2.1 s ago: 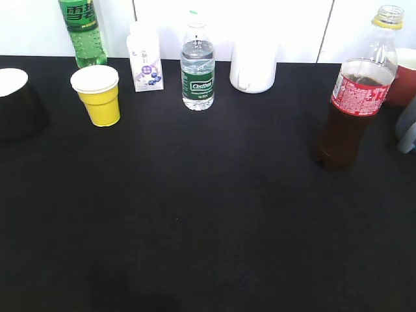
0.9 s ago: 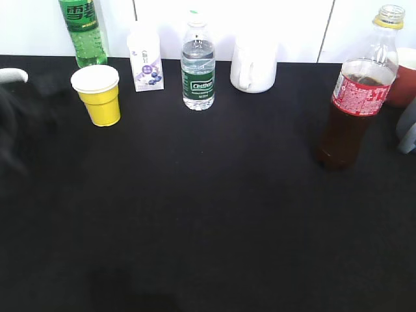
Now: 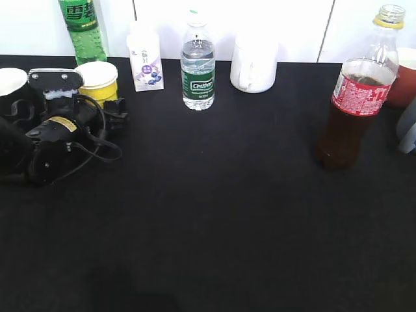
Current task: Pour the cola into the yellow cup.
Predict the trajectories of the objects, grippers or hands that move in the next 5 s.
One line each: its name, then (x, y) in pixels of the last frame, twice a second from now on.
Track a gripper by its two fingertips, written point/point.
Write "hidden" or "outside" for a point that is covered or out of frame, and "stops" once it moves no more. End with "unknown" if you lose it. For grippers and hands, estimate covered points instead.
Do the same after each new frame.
yellow cup: (99, 91) (106, 82) (134, 105) (135, 105) (135, 105) (135, 105) (138, 107) (167, 114) (244, 120) (250, 125) (250, 126)
cola bottle with red label: (358, 94) (358, 94) (358, 94) (358, 94) (358, 94) (359, 94) (361, 93) (360, 87) (356, 55) (347, 44) (342, 50)
robot's left gripper: (94, 106)/(122, 105) (110, 98)/(132, 104) (147, 118)/(163, 132) (147, 117)/(164, 132) (147, 118)/(163, 132) (147, 118)/(163, 133) (147, 118)/(163, 133) (175, 133)/(190, 151) (249, 139)/(268, 163) stops
robot's right gripper: outside outside outside outside (341, 156)/(381, 147) (326, 124)/(364, 119) (326, 117)/(348, 114) (330, 100)/(354, 90) (337, 65)/(361, 39) (340, 53)/(356, 21) (348, 50)/(362, 18)

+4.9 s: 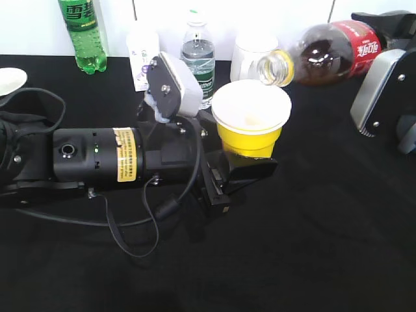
yellow cup: (250, 125) (248, 129) (246, 132) (229, 115) (167, 100) (98, 95) (105, 118) stops
cola bottle with red label: (342, 49) (342, 53) (339, 58) (368, 38) (378, 35) (377, 40) (378, 36) (374, 45) (353, 84) (346, 87) (346, 87)
robot's left gripper: (248, 141)/(267, 165) (245, 144)/(263, 168) (241, 147)/(260, 171) (242, 141)/(261, 165) (156, 94)/(174, 107) (104, 111)/(124, 119) (109, 128)/(128, 136) (75, 147)/(104, 156) (55, 101)/(87, 116) (62, 112)/(92, 126) (38, 109)/(76, 118)
robot's right gripper: (347, 50)/(361, 18) (353, 48)/(365, 16) (354, 47)/(365, 16) (346, 43)/(373, 21) (344, 62)/(369, 54) (339, 65)/(364, 58) (340, 64)/(364, 57) (344, 61)/(368, 56) (318, 107)/(339, 104) (320, 151)/(355, 141) outside

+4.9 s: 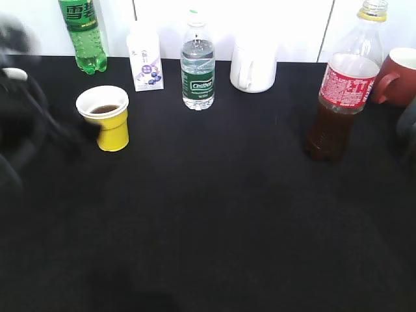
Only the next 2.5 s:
robot's left gripper: (60, 120)/(97, 132) outside outside outside outside outside
robot's right gripper: (398, 151)/outside outside outside stops

